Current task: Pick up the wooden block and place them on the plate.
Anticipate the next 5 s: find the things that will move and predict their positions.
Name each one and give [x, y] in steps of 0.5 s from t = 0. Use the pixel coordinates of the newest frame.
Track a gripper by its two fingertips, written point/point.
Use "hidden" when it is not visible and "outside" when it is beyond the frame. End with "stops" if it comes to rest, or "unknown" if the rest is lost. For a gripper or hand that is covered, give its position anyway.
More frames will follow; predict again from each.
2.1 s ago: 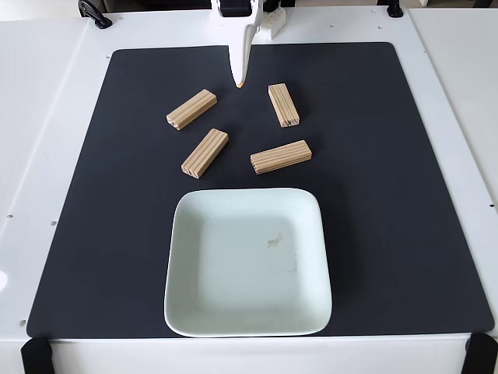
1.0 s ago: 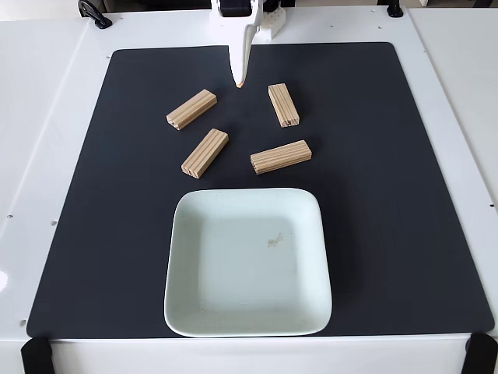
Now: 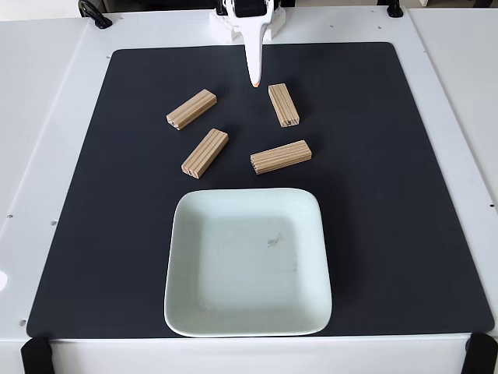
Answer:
gripper: [255, 85]/[255, 85] [254, 66]/[254, 66] outside [196, 19]/[196, 19] [184, 71]/[188, 71] [183, 83]/[274, 106] [181, 129]/[265, 157] [176, 131]/[257, 161] [177, 145]/[251, 174] [189, 147]/[266, 172] [207, 150]/[286, 176]

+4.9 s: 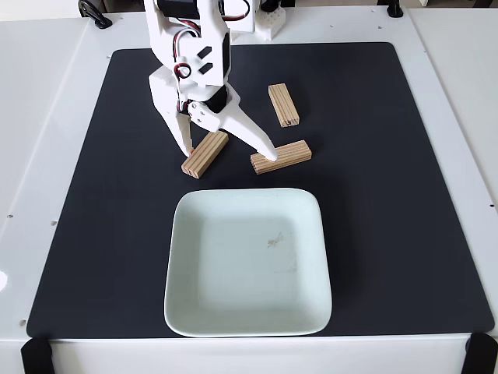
wooden block: [205, 153] [205, 153] [210, 156] [231, 117] [259, 137] [272, 236] [258, 262] [245, 265] [230, 268] [242, 268] [247, 268]
gripper: [206, 150]/[285, 176] [209, 159]/[257, 174] [213, 158]/[225, 162] [223, 122]/[236, 126] [244, 142]/[254, 146] [253, 242]/[256, 246] [243, 269]/[244, 277] [225, 268]/[223, 276] [219, 271]/[217, 280] [230, 272]/[228, 280] [237, 272]/[236, 280]

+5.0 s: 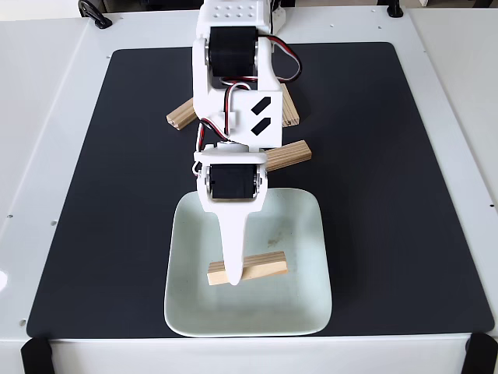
wooden block: [247, 268] [252, 277] [254, 280] stops
gripper: [237, 272]/[236, 280] [237, 271]/[234, 304] [236, 262]/[236, 263] [261, 164]/[261, 164] [227, 83]/[227, 83] [202, 97]/[202, 97] [187, 93]/[187, 93] [183, 88]/[183, 88] [184, 90]/[211, 106] stops

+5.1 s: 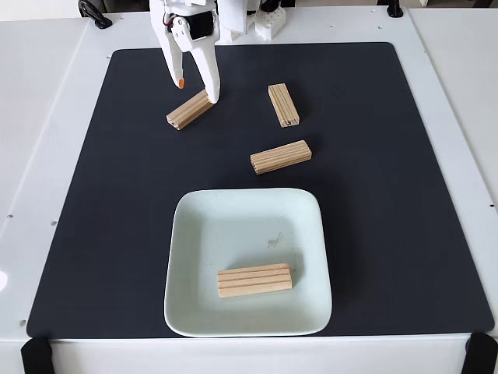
wooden block: [191, 109] [191, 109] [191, 109] [191, 109] [191, 109] [188, 110] [202, 103] [216, 97] [224, 117] [224, 179] [224, 241]
gripper: [181, 87]/[211, 105] [183, 100]/[211, 118] [186, 102]/[214, 120] [188, 103]/[218, 121] [188, 110]/[216, 129] [188, 111]/[199, 118] [187, 112]/[195, 117] [208, 74]/[215, 72] [235, 132]/[238, 132] [243, 220]/[245, 224] [231, 262]/[232, 268]

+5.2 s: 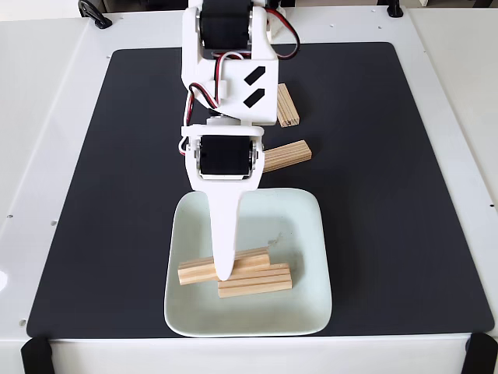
wooden block: [224, 266] [219, 267] [226, 270] [234, 272] [237, 273] [240, 273] [246, 273] [250, 273] [251, 277] [251, 281] [251, 283]
gripper: [223, 269]/[224, 275] [219, 270]/[219, 276] [236, 275]/[238, 282] [236, 275]/[238, 282] [237, 275]/[238, 282] [237, 275]/[238, 283] [243, 275]/[244, 283] [247, 275]/[249, 283] [248, 262]/[252, 278] [246, 260]/[253, 290] [280, 179]/[280, 179]

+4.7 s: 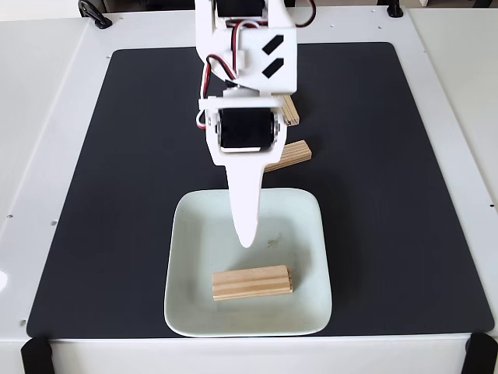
gripper: [245, 241]/[247, 247] [288, 147]/[288, 147] [283, 109]/[283, 109] [259, 97]/[259, 97] [272, 85]/[272, 85] [274, 86]/[310, 83] [273, 84]/[325, 79] [269, 84]/[321, 80] [268, 84]/[320, 81] [257, 98]/[309, 96] [262, 99]/[312, 96]

